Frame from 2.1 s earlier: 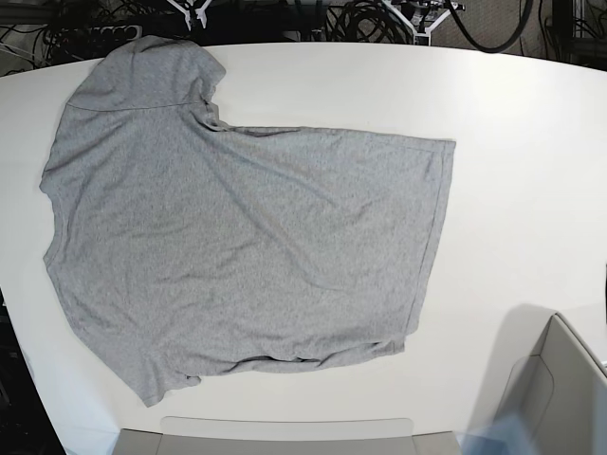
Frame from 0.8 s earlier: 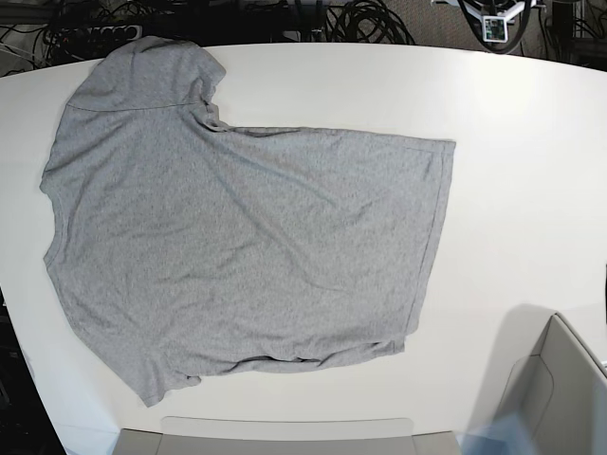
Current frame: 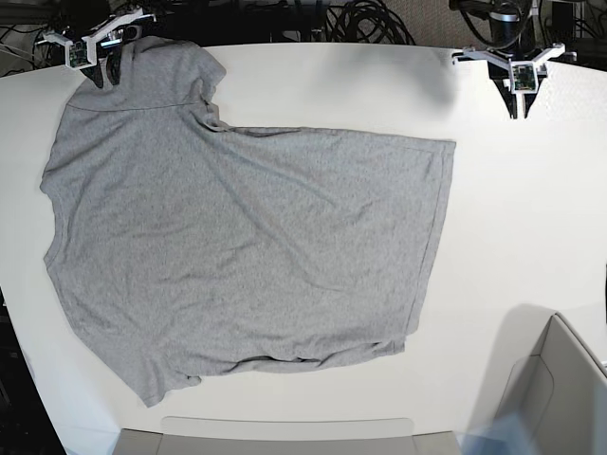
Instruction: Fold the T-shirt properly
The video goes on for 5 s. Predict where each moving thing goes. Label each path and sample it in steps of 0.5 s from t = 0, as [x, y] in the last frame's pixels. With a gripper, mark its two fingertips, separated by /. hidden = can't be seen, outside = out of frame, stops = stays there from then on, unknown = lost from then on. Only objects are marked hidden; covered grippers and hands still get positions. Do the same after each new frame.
grey T-shirt: [226, 232] [226, 232] [226, 232] [226, 232] [226, 232] [226, 232] [226, 232] [226, 232] [226, 232] [224, 225] [223, 217]
robot's left gripper: [510, 98]/[501, 97] [502, 122]/[479, 120] [455, 118]/[431, 110] [450, 114]/[426, 107] [450, 114]/[426, 107] [413, 127]/[390, 123] [454, 148]/[441, 159] [447, 140]/[435, 150] [418, 139]/[405, 146] [409, 138]/[409, 138] [419, 134]/[419, 134]
robot's right gripper: [105, 97]/[92, 99] [130, 109]/[118, 111] [66, 86]/[48, 88] [82, 79]/[70, 77] [100, 91]/[88, 88] [113, 79]/[102, 76] [113, 79]/[101, 76] [113, 79]/[101, 76] [125, 83]/[114, 80] [135, 83]/[133, 83] [94, 82]/[92, 82]

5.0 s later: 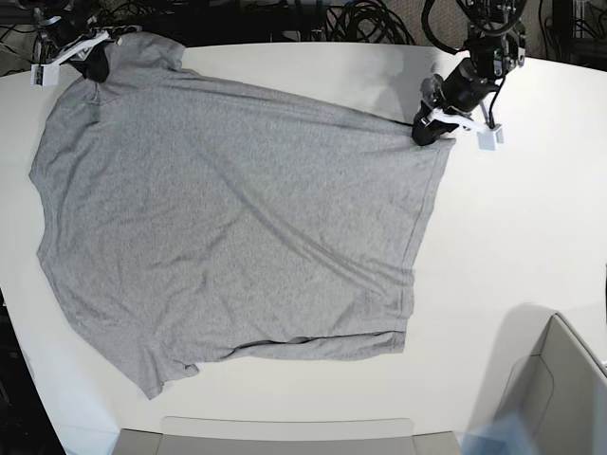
grey T-shirt: [223, 217] [231, 205] [230, 210] [229, 235] [227, 249] [226, 253] [226, 258] stops
robot's left gripper: [419, 134]/[419, 134] [443, 108]/[443, 108] [444, 133]/[444, 133] [439, 178]/[439, 178] [419, 219]/[419, 220] [408, 240]/[408, 241] [405, 247]/[405, 247] [410, 266]/[409, 266] [417, 255]/[404, 263] [416, 274]/[401, 281] [409, 212]/[393, 217]
robot's right gripper: [94, 82]/[92, 82] [85, 79]/[83, 79] [72, 102]/[69, 102] [68, 150]/[65, 150] [66, 196]/[63, 196] [80, 218]/[78, 219] [97, 230]/[95, 231] [97, 242]/[95, 242] [102, 241]/[89, 241] [76, 244]/[56, 242] [60, 151]/[45, 143]

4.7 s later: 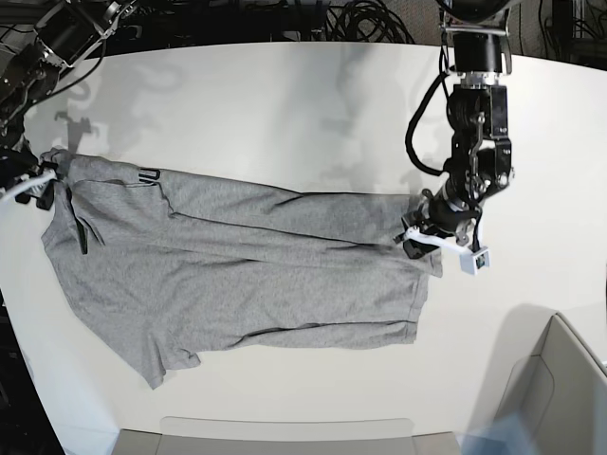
grey T-shirt: [226, 260] [226, 260] [226, 260] [226, 260] [226, 260] [227, 257] [249, 240] [283, 213] [301, 185] [306, 173] [306, 173]
robot's left gripper: [412, 239]/[396, 245] [409, 210]/[393, 215] [420, 209]/[405, 214] [447, 206]/[435, 217] [411, 209]/[399, 219] [414, 208]/[413, 209] [455, 169]/[454, 170] [483, 124]/[482, 125] [503, 78]/[502, 79] [508, 72]/[502, 77] [508, 72]/[497, 78]
robot's right gripper: [41, 187]/[24, 180] [59, 164]/[46, 155] [74, 180]/[61, 172] [73, 173]/[60, 164] [73, 175]/[59, 167] [63, 171]/[61, 170] [79, 157]/[78, 157] [109, 124]/[107, 124] [113, 101]/[111, 101] [115, 96]/[112, 96] [122, 74]/[107, 77]

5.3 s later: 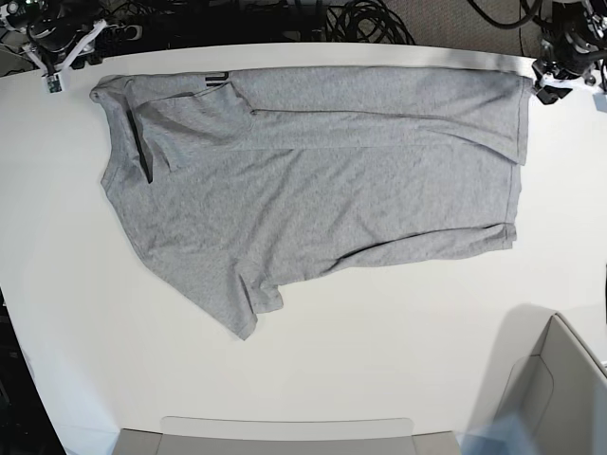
robot's left gripper: [544, 87]/[532, 93] [504, 196]/[491, 200] [478, 208]/[465, 211] [470, 207]/[457, 210] [463, 208]/[450, 211] [463, 204]/[450, 207] [468, 203]/[454, 211] [480, 227]/[469, 240] [483, 245]/[472, 258] [476, 249]/[466, 261] [482, 258]/[481, 260]
robot's right gripper: [84, 72]/[69, 74] [51, 187]/[35, 190] [156, 300]/[142, 307] [177, 251]/[164, 256] [144, 210]/[129, 216] [140, 278]/[127, 278] [167, 265]/[154, 265] [167, 263]/[154, 263] [168, 263]/[155, 263] [168, 263]/[155, 263] [167, 269]/[166, 269]

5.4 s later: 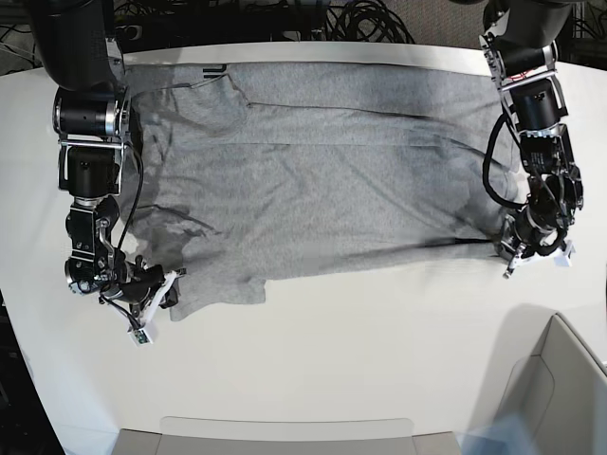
grey T-shirt: [305, 173] [306, 171] [308, 161] [309, 144] [305, 130] [304, 130] [303, 125] stops
robot's left gripper: [497, 259]/[496, 260] [493, 258]/[492, 259] [497, 236]/[496, 237] [498, 197]/[497, 197] [494, 166]/[494, 166] [490, 161]/[489, 161] [498, 135]/[497, 136] [487, 106]/[486, 107] [500, 121]/[488, 129] [528, 140]/[514, 147] [467, 168]/[451, 171]
robot's right gripper: [171, 299]/[170, 300] [155, 297]/[154, 297] [121, 266]/[120, 267] [119, 227]/[118, 227] [86, 187]/[85, 187] [90, 190]/[89, 190] [95, 158]/[94, 159] [100, 137]/[99, 137] [119, 129]/[100, 138] stops

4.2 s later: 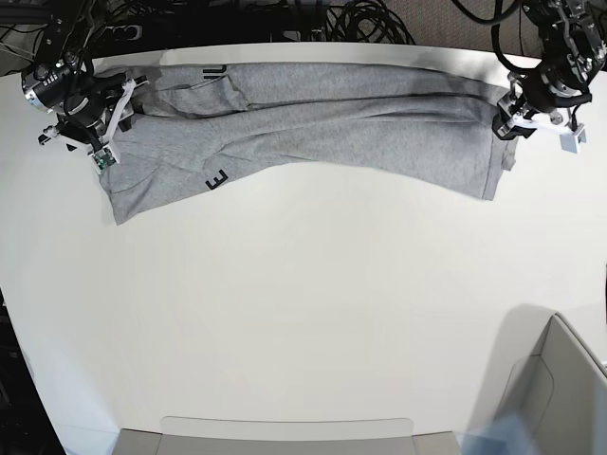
grey T-shirt: [303, 123] [303, 123] [303, 123] [303, 123] [307, 141] [309, 157] [307, 160] stops
robot's left gripper: [502, 123]/[490, 131] [511, 141]/[496, 145] [473, 153]/[457, 155] [473, 155]/[457, 157] [476, 163]/[461, 166] [499, 166]/[485, 171] [494, 198]/[478, 202] [530, 176]/[512, 175] [517, 154]/[502, 153] [498, 161]/[484, 160] [474, 159]/[468, 158]
robot's right gripper: [120, 129]/[99, 139] [121, 130]/[99, 140] [132, 141]/[110, 150] [138, 180]/[133, 182] [147, 196]/[147, 196] [133, 206]/[133, 206] [136, 206]/[127, 206] [127, 203]/[115, 203] [128, 199]/[116, 199] [128, 199]/[116, 199] [136, 200]/[124, 201]

